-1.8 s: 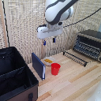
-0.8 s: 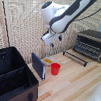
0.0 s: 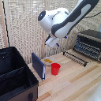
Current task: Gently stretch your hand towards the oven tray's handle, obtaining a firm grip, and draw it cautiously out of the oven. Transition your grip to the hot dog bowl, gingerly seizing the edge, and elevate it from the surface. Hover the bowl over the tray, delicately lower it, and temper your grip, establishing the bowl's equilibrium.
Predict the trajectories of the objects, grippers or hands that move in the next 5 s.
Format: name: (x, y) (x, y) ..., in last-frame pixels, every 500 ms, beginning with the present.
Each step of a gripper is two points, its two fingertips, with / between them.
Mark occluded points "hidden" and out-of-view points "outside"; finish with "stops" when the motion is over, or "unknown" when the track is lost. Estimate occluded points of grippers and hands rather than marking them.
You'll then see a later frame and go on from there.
gripper: (65, 38)/(59, 45) (66, 38)/(61, 45) (67, 40)/(64, 47) (70, 40)/(67, 48) (74, 40)/(70, 47) (79, 41)/(74, 47) (84, 42)/(79, 48) (88, 43)/(83, 49) (89, 45)/(84, 51) (88, 46)/(85, 50) (87, 46)/(87, 47)

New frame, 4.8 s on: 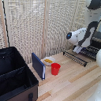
gray ribbed oven tray: (92, 45) (91, 45) (87, 47) (86, 47) stops
gripper: (88, 46)/(86, 48) (85, 47)/(85, 47) (80, 49)/(79, 50) (78, 49)/(77, 52) (77, 45)/(73, 51) (75, 41)/(70, 47) (74, 39)/(68, 45) (71, 40)/(64, 45) (65, 43)/(57, 46) (61, 47)/(54, 50) (58, 53)/(51, 56)

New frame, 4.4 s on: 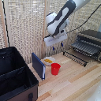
white bowl with hot dog: (50, 61) (50, 61) (50, 61) (50, 61) (50, 61) (50, 61) (50, 60) (50, 50) (54, 39) (58, 34) (61, 32)
gripper: (62, 46)/(54, 49) (59, 52)/(51, 55) (59, 58)/(52, 60) (60, 58)/(53, 61) (59, 59)/(53, 61) (57, 60)/(55, 61) (55, 57)/(55, 58) (56, 47)/(56, 47) (60, 38)/(59, 38) (64, 33)/(63, 33) (67, 31)/(66, 31)

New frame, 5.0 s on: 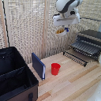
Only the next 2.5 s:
white bowl with hot dog: (61, 32) (68, 34) (75, 36) (83, 39) (82, 43) (82, 44)
gripper: (67, 31)/(66, 31) (74, 32)/(74, 32) (84, 33)/(84, 33) (90, 38)/(89, 38) (89, 42)/(88, 42) (89, 45)/(88, 45)

